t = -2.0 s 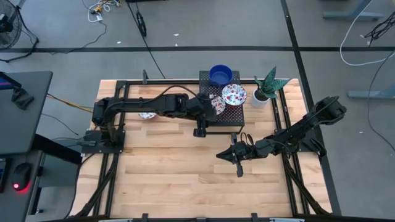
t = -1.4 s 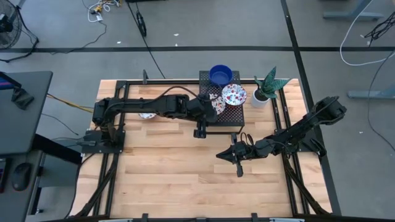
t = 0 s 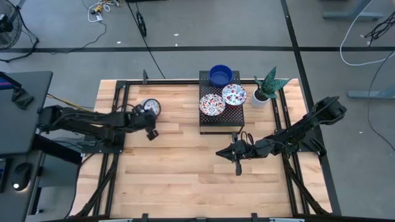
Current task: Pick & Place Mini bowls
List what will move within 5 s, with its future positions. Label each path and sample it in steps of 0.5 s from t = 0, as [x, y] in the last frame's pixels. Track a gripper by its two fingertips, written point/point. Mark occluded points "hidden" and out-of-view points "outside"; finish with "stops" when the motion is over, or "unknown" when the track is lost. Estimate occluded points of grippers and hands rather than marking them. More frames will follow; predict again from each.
red mini bowl with floral interior: [150, 109] [150, 108] [157, 117] [173, 143] [185, 150] [198, 157] [205, 162] [218, 161] [233, 130] [237, 94] [234, 92]
robot's left gripper: [153, 118]/[156, 123] [153, 116]/[155, 120] [160, 124]/[161, 125] [171, 153]/[171, 153] [191, 170]/[191, 171] [199, 171]/[199, 172] [199, 169]/[199, 170] [198, 161]/[196, 168] [192, 150]/[192, 157] [189, 142]/[189, 148] [189, 142]/[190, 148]
robot's right gripper: [216, 154]/[216, 153] [216, 154]/[216, 153] [216, 154]/[216, 153] [215, 161]/[215, 160] [209, 170]/[206, 162] [209, 174]/[206, 167] [209, 172]/[208, 171] [226, 182]/[226, 182] [232, 145]/[232, 145] [230, 104]/[230, 104] [231, 102]/[231, 102]

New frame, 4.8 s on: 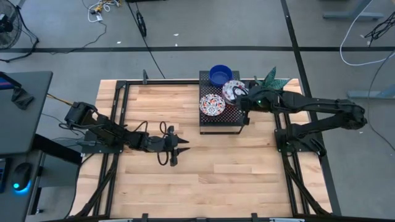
robot's right gripper: [231, 102]/[231, 101] [230, 103]/[230, 103] [230, 103]/[230, 102] [231, 106]/[232, 100] [230, 105]/[231, 102] [230, 100]/[230, 100] [229, 99]/[229, 99] [239, 92]/[239, 92] [242, 89]/[242, 89] [243, 88]/[244, 88] [246, 92]/[246, 92]

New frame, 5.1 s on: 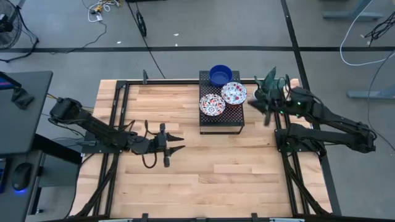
robot's left gripper: [184, 139]/[185, 146] [183, 140]/[184, 146] [182, 140]/[184, 146] [180, 137]/[181, 143] [170, 133]/[172, 138] [162, 130]/[163, 132] [155, 132]/[155, 132] stops
robot's right gripper: [247, 101]/[247, 101] [249, 125]/[249, 125] [249, 128]/[249, 127] [246, 123]/[246, 123] [247, 121]/[247, 121] [246, 127]/[246, 127] stops

